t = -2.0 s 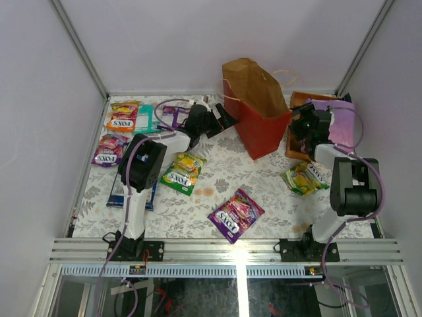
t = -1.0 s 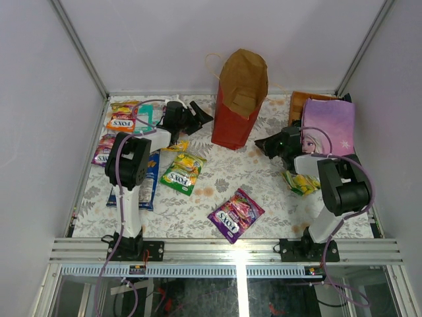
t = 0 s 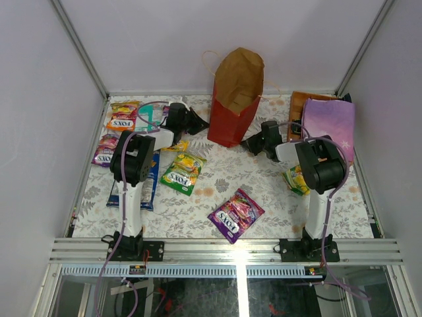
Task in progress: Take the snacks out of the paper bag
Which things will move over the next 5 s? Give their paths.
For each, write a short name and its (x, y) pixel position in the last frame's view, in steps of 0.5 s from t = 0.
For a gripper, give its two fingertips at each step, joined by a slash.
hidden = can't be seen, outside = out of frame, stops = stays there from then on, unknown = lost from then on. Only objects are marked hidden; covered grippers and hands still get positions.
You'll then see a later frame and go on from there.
red paper bag: (236, 98) (229, 94) (237, 94) (221, 97) (220, 98) (234, 97) (231, 96) (225, 95) (225, 93) (223, 89) (217, 86)
robot's left gripper: (209, 124)/(209, 124) (213, 126)/(213, 126) (218, 122)/(218, 122) (216, 130)/(216, 130) (209, 132)/(209, 132) (203, 134)/(205, 133) (200, 138)/(211, 131) (201, 133)/(213, 129) (202, 135)/(213, 131) (206, 132)/(217, 127) (207, 129)/(217, 123)
robot's right gripper: (241, 143)/(241, 143) (239, 139)/(239, 139) (236, 140)/(236, 140) (236, 137)/(236, 137) (243, 132)/(243, 132) (245, 141)/(259, 150) (236, 154)/(253, 155) (227, 144)/(242, 143) (226, 138)/(243, 136) (223, 138)/(237, 135) (225, 133)/(232, 131)

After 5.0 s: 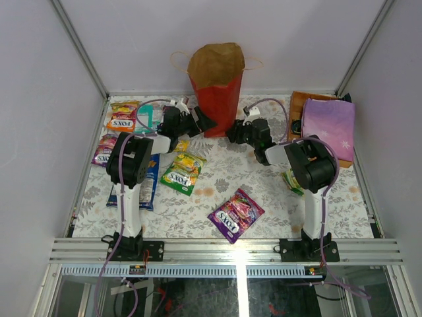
robot's left gripper: (207, 128)/(217, 123) (208, 126)/(217, 121) (212, 123)/(216, 121) (211, 120)/(214, 117) (206, 114)/(208, 112) (206, 115)/(207, 112) (205, 114)/(206, 111) (206, 114)/(207, 111) (203, 116)/(204, 113) stops
robot's right gripper: (225, 132)/(232, 131) (229, 128)/(230, 128) (225, 130)/(241, 125) (229, 136)/(245, 124) (233, 139)/(245, 122) (224, 132)/(233, 117) (218, 128)/(225, 116) (212, 140)/(222, 123) (230, 112)/(248, 105) (247, 115)/(247, 115) (244, 122)/(244, 122)

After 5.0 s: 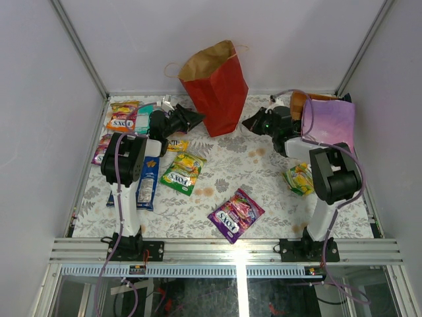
red paper bag: (215, 87) (207, 86) (209, 88) (210, 89) (207, 90) (203, 90) (202, 89) (200, 89) (195, 90) stops
robot's right gripper: (243, 122)/(243, 122) (230, 121)/(230, 121) (235, 126)/(247, 127) (227, 137)/(244, 126) (223, 129)/(239, 116) (220, 124)/(234, 114) (222, 126)/(232, 119) (219, 131)/(229, 122) (215, 129)/(225, 120) (209, 138)/(221, 123) (202, 144)/(214, 127)

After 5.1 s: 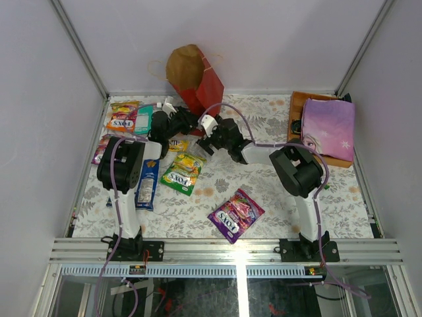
red paper bag: (195, 88) (212, 89) (206, 90) (206, 89) (205, 89) (208, 89) (208, 90) stops
robot's left gripper: (205, 120)/(206, 118) (201, 128)/(204, 126) (186, 135)/(200, 132) (182, 124)/(198, 121) (191, 106)/(196, 106) (194, 105)/(196, 105) (176, 88)/(197, 89) (139, 96)/(155, 85) (164, 85)/(177, 74) (172, 76)/(186, 66) (139, 90)/(155, 78)
robot's right gripper: (203, 144)/(215, 128) (235, 134)/(253, 128) (213, 146)/(228, 137) (207, 138)/(221, 129) (211, 120)/(220, 115) (213, 119)/(219, 116) (213, 131)/(223, 124) (251, 96)/(260, 96) (233, 75)/(242, 77) (215, 83)/(227, 84) (266, 103)/(281, 109)

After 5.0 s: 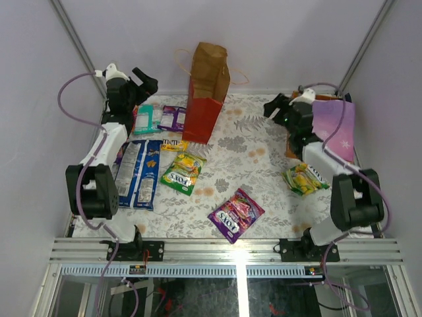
purple Fox's candy packet: (236, 215) (236, 215) (236, 215) (235, 203) (236, 145) (233, 115) (233, 106) stops
robot's left gripper: (139, 91)/(155, 79) (156, 121)/(171, 111) (170, 137)/(184, 129) (170, 144)/(184, 135) (172, 146)/(186, 137) (172, 144)/(186, 135) (172, 146)/(186, 137) (174, 140)/(189, 131) (176, 143)/(191, 134) stops
robot's right gripper: (264, 104)/(279, 110) (244, 180)/(252, 178) (243, 197)/(249, 197) (241, 192)/(241, 192) (253, 133)/(253, 133) (250, 108)/(250, 108) (251, 100)/(262, 108) (266, 123)/(282, 126) (268, 175)/(281, 170) (273, 184)/(284, 178) (277, 176)/(277, 176)

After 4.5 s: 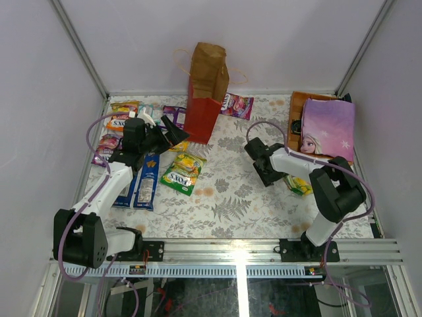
yellow-green Fox's candy packet: (304, 180) (304, 179) (303, 179) (291, 171) (264, 152) (255, 145) (255, 145) (255, 145) (255, 145) (256, 146) (256, 149)
robot's left gripper: (177, 143)/(191, 135) (177, 144)/(192, 136) (178, 144)/(192, 137) (178, 145)/(193, 137) (178, 145)/(193, 137) (193, 154)/(210, 150) (226, 159)/(237, 159) (239, 159)/(248, 159) (243, 156)/(251, 156) (242, 156)/(242, 156) (220, 163)/(220, 163)
robot's right gripper: (273, 184)/(284, 178) (278, 177)/(278, 177) (279, 172)/(288, 168) (285, 176)/(285, 176) (252, 141)/(252, 141) (230, 137)/(243, 135) (256, 132)/(260, 133) (252, 141)/(253, 142) stops

